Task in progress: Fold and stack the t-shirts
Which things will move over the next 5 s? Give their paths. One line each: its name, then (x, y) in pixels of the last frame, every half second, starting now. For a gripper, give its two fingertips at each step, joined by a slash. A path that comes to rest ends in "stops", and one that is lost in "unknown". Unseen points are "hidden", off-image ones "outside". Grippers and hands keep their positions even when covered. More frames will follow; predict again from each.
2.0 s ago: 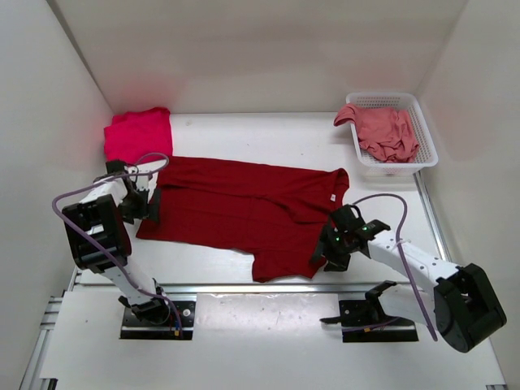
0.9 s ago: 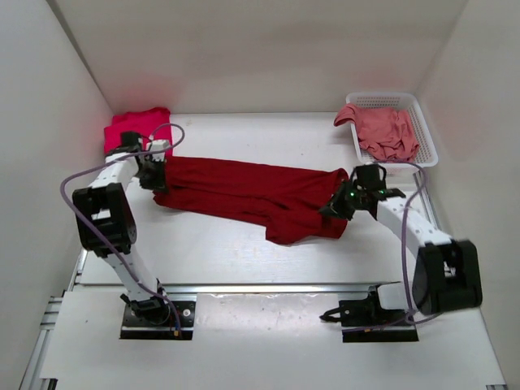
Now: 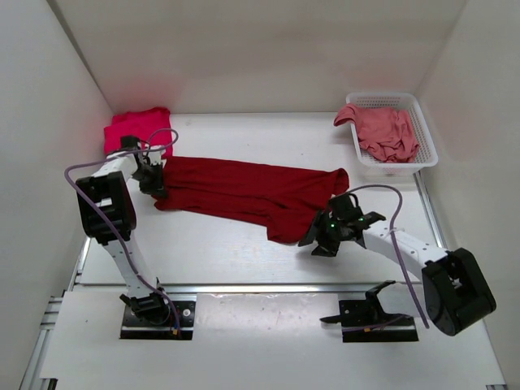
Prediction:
dark red t-shirt: (258, 195) (258, 195) (254, 196) (247, 214) (252, 203) (254, 199) (252, 196) (244, 206) (244, 203) (247, 200) (249, 199)
left gripper: (164, 198)/(168, 196) (165, 200)/(169, 197) (152, 202)/(155, 200) (152, 227)/(156, 226) (159, 202)/(162, 199) (164, 188)/(167, 186) (155, 200)/(159, 198) (150, 229)/(154, 226) (149, 226)/(152, 224) (147, 207)/(155, 202) (143, 209)/(157, 197)
right gripper: (298, 245)/(312, 254) (298, 233)/(309, 243) (304, 235)/(308, 238) (305, 255)/(309, 259) (308, 213)/(311, 217) (312, 199)/(315, 202) (314, 196)/(317, 199) (312, 232)/(315, 235) (313, 225)/(317, 228) (313, 200)/(319, 205) (310, 185)/(319, 192)

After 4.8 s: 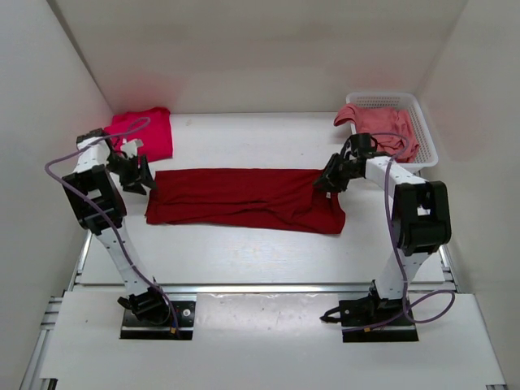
left gripper: (146, 195)/(157, 188) (138, 232)/(156, 213) (136, 226)/(160, 211) (136, 215)/(153, 206) (136, 214)/(149, 208) (146, 227)/(160, 218) (148, 225)/(154, 220) (148, 221)/(152, 218) (145, 211)/(148, 207) (142, 194)/(145, 190) (144, 188)/(147, 184)
right gripper: (312, 184)/(321, 191) (306, 188)/(315, 195) (306, 192)/(314, 199) (307, 194)/(314, 200) (309, 195)/(316, 202) (312, 195)/(318, 202) (308, 197)/(316, 204) (302, 200)/(313, 208) (301, 201)/(315, 208) (299, 197)/(304, 200) (299, 180)/(304, 183)

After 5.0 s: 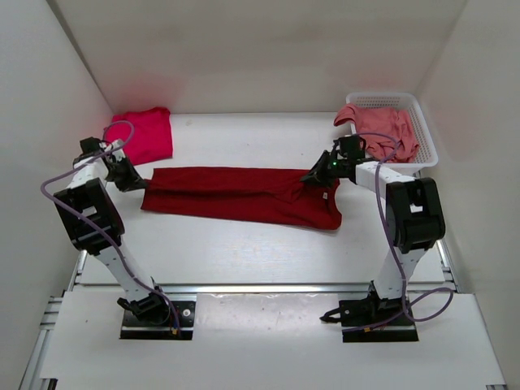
dark red t-shirt: (247, 196) (247, 196) (247, 196) (247, 196) (245, 199) (243, 207) (243, 217) (243, 219) (240, 217) (235, 212) (233, 200)
left gripper: (144, 188)/(147, 184) (139, 182)/(151, 174) (135, 188)/(152, 178) (140, 203)/(152, 196) (143, 200)/(148, 196) (139, 211)/(143, 208) (136, 232)/(142, 231) (121, 222)/(132, 221) (126, 214)/(134, 213) (133, 209)/(137, 208) (136, 213)/(141, 212)
right gripper: (299, 180)/(304, 183) (298, 164)/(305, 170) (303, 167)/(313, 176) (313, 201)/(328, 210) (320, 223)/(330, 229) (326, 233)/(330, 237) (328, 241)/(336, 248) (321, 239)/(341, 258) (323, 229)/(335, 241) (325, 215)/(328, 218) (310, 206)/(319, 207)

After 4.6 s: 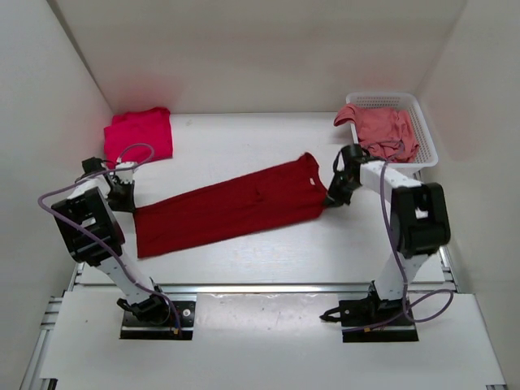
dark red t-shirt: (232, 207) (233, 198) (235, 189) (236, 184) (236, 184) (236, 184) (236, 184) (248, 185) (269, 195) (273, 198) (274, 199)
left gripper: (132, 212)/(135, 211) (137, 213)/(143, 212) (141, 213)/(150, 212) (147, 213)/(158, 212) (133, 209)/(143, 205) (128, 204)/(137, 198) (131, 204)/(140, 197) (147, 197)/(157, 191) (172, 197)/(186, 192) (194, 219)/(209, 220) (214, 245)/(229, 250)
right gripper: (322, 204)/(326, 206) (308, 206)/(318, 207) (294, 209)/(309, 207) (242, 219)/(259, 215) (201, 230)/(218, 226) (175, 244)/(193, 239) (181, 248)/(199, 248) (223, 252)/(233, 253) (280, 266)/(286, 267) (284, 265)/(296, 266) (278, 261)/(297, 262)

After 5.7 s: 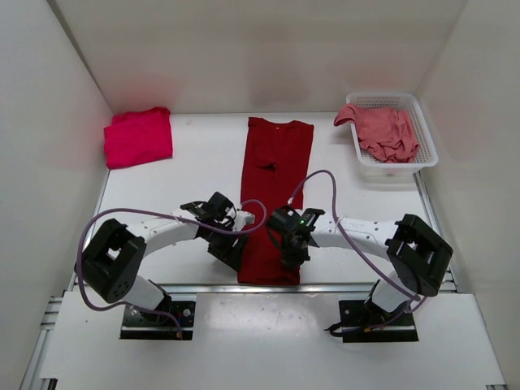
left gripper: (229, 265)/(238, 271) (236, 264)/(243, 267) (238, 265)/(243, 267) (231, 263)/(236, 265) (232, 264)/(240, 266) (239, 258)/(251, 263) (255, 268)/(267, 276) (260, 277)/(269, 283) (258, 273)/(264, 276) (245, 234)/(257, 238) (233, 195)/(249, 200)
right gripper: (286, 266)/(295, 267) (283, 266)/(303, 266) (287, 267)/(294, 268) (300, 269)/(309, 272) (296, 278)/(314, 281) (293, 286)/(307, 288) (294, 289)/(303, 291) (296, 291)/(302, 292) (299, 282)/(305, 283) (302, 247)/(313, 248) (304, 212)/(321, 214)

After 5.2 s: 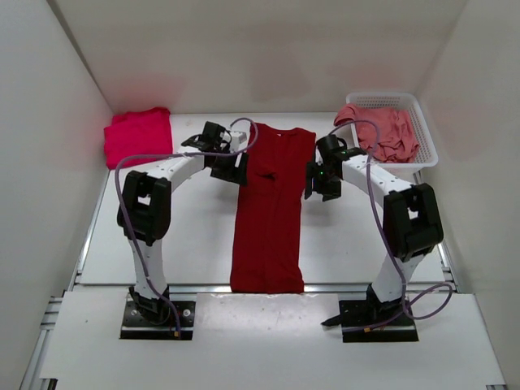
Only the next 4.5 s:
dark red t-shirt: (271, 209) (271, 209) (272, 208) (277, 201) (279, 197) (279, 197) (279, 197) (280, 197) (281, 190) (281, 173)
left gripper: (228, 180)/(246, 185) (229, 176)/(247, 179) (225, 177)/(243, 178) (224, 174)/(243, 175) (231, 211)/(249, 218) (234, 239)/(251, 247) (236, 259)/(251, 266) (246, 268)/(251, 270) (249, 249)/(253, 248) (256, 204)/(261, 203)
right gripper: (305, 199)/(323, 201) (300, 176)/(311, 178) (299, 164)/(308, 166) (302, 157)/(312, 156) (300, 157)/(316, 155) (301, 204)/(315, 203) (303, 267)/(313, 268) (305, 276)/(310, 277) (306, 256)/(311, 257) (305, 206)/(310, 207)

